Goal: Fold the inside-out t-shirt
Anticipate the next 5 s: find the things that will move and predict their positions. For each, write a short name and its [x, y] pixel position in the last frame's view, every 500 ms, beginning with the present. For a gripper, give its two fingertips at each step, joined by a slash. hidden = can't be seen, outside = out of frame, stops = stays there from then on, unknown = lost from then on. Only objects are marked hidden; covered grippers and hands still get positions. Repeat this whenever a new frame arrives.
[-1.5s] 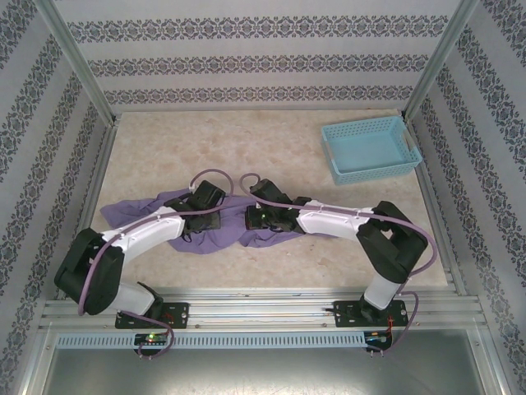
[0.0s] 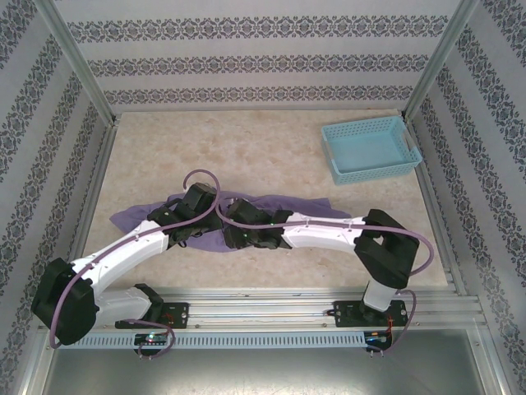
robot's left gripper: [218, 217]/[218, 217] [218, 221]/[218, 221] [218, 220]/[218, 220] [203, 216]/[203, 216] [208, 220]/[208, 220] [215, 221]/[215, 220] [218, 221]/[218, 221] stops
robot's right gripper: [229, 237]/[239, 234] [234, 219]/[245, 218] [227, 216]/[236, 215] [232, 213]/[233, 213] [246, 222]/[249, 221] [229, 224]/[240, 222] [237, 212]/[238, 212] [229, 224]/[239, 223] [229, 224]/[241, 223] [233, 220]/[241, 220] [237, 216]/[240, 216]

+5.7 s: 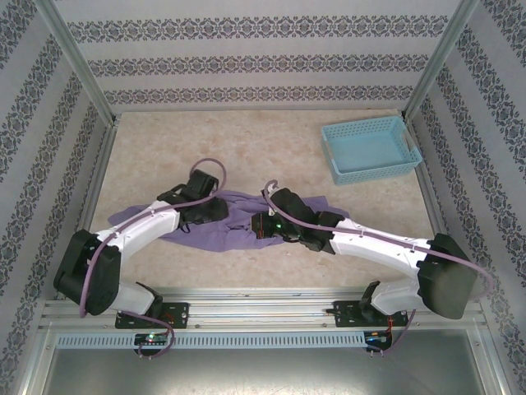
purple t-shirt: [228, 218] [228, 218] [229, 219] [231, 220] [232, 221] [232, 221] [233, 221] [233, 221] [236, 221] [240, 221] [241, 221]
robot's left gripper: [214, 213]/[223, 211] [226, 227]/[241, 228] [228, 244]/[233, 243] [238, 236]/[238, 236] [245, 231]/[245, 231] [244, 230]/[244, 230] [236, 222]/[239, 221] [236, 229]/[248, 230] [241, 225]/[250, 224] [248, 225]/[261, 229] [258, 229]/[268, 236]
robot's right gripper: [252, 222]/[253, 222] [247, 221]/[248, 221] [263, 228]/[263, 228] [280, 237]/[292, 237] [257, 246]/[269, 244] [257, 233]/[259, 233] [264, 226]/[265, 226] [274, 230]/[275, 230] [280, 238]/[281, 238] [278, 236]/[278, 236] [275, 233]/[275, 233]

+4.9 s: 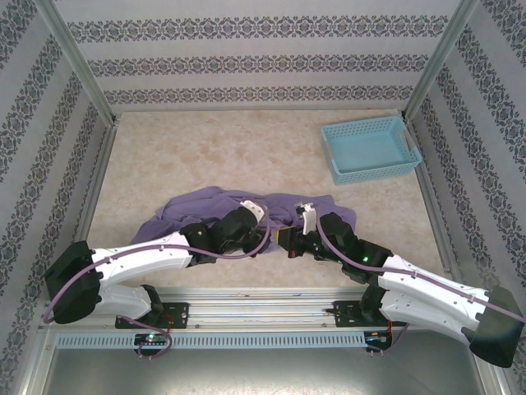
robot's left gripper: [256, 229]/[268, 236] [266, 231]/[272, 236] [266, 223]/[266, 223] [263, 227]/[263, 227] [245, 221]/[251, 222] [235, 228]/[241, 229] [229, 228]/[236, 228] [223, 228]/[231, 228] [221, 224]/[232, 224] [158, 228]/[180, 221] [145, 243]/[165, 230]
robot's right gripper: [275, 233]/[275, 233] [276, 232]/[276, 232] [287, 228]/[287, 228] [296, 228]/[307, 227] [277, 259]/[288, 254] [282, 234]/[292, 229] [285, 235]/[291, 232] [291, 225]/[292, 224] [308, 221]/[308, 221] [299, 229]/[310, 227] [292, 263]/[303, 261]

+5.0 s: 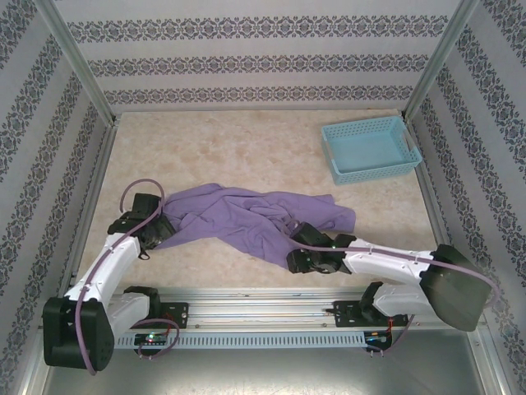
purple t-shirt: [247, 221] [245, 217] [250, 219] [240, 203] [224, 177] [222, 214] [222, 214] [222, 214] [222, 214] [220, 210] [220, 210]
robot's left gripper: [145, 243]/[165, 230] [136, 246]/[154, 230] [145, 259]/[158, 245] [155, 243]/[155, 243] [81, 153]/[81, 153] [153, 222]/[153, 222] [155, 214]/[155, 213] [155, 215]/[155, 214] [153, 213]/[154, 212] [150, 200]/[150, 199] [151, 202]/[151, 202]
robot's right gripper: [291, 264]/[303, 261] [318, 225]/[318, 226] [319, 231]/[319, 231] [325, 214]/[326, 214] [362, 142]/[363, 142] [314, 236]/[315, 236] [305, 199]/[316, 199] [307, 237]/[320, 235] [296, 242]/[300, 241] [303, 204]/[303, 204] [297, 194]/[306, 192]

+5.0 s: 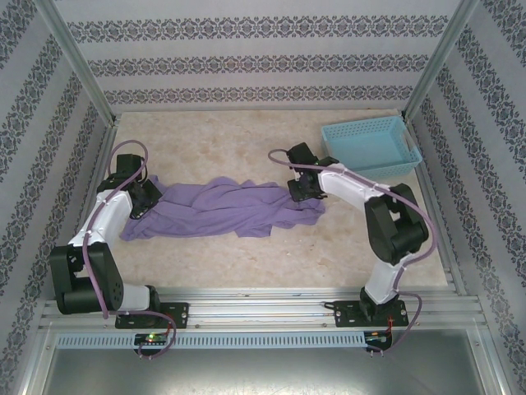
robot's right gripper: [297, 194]/[306, 192] [294, 207]/[303, 206] [283, 202]/[291, 202] [282, 197]/[288, 197] [297, 175]/[298, 175] [289, 200]/[298, 199] [290, 203]/[302, 203] [294, 207]/[297, 207] [279, 196]/[279, 196] [263, 203]/[272, 200] [293, 192]/[303, 189]

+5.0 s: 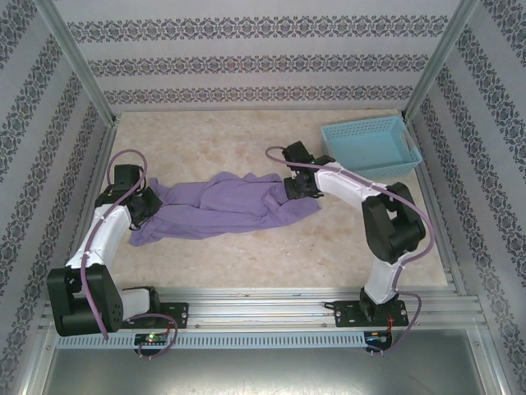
purple t-shirt: [222, 207] [222, 207] [224, 206] [224, 206] [224, 206] [224, 206] [225, 205] [234, 200] [261, 184] [252, 185] [236, 154]
robot's left gripper: [152, 208]/[152, 208] [151, 206]/[151, 206] [146, 205]/[147, 205] [147, 206]/[147, 206] [147, 207]/[147, 207] [147, 207]/[147, 207] [147, 207]/[147, 207] [143, 200]/[143, 200] [104, 155]/[104, 155] [109, 151]/[109, 151] [122, 121]/[122, 120]
robot's right gripper: [293, 192]/[304, 190] [310, 189]/[318, 187] [324, 185]/[329, 185] [325, 195]/[333, 195] [316, 198]/[324, 198] [317, 192]/[324, 192] [324, 192]/[325, 192] [349, 176]/[350, 176] [412, 136]/[412, 136] [420, 111]/[421, 111] [357, 73]/[357, 73]

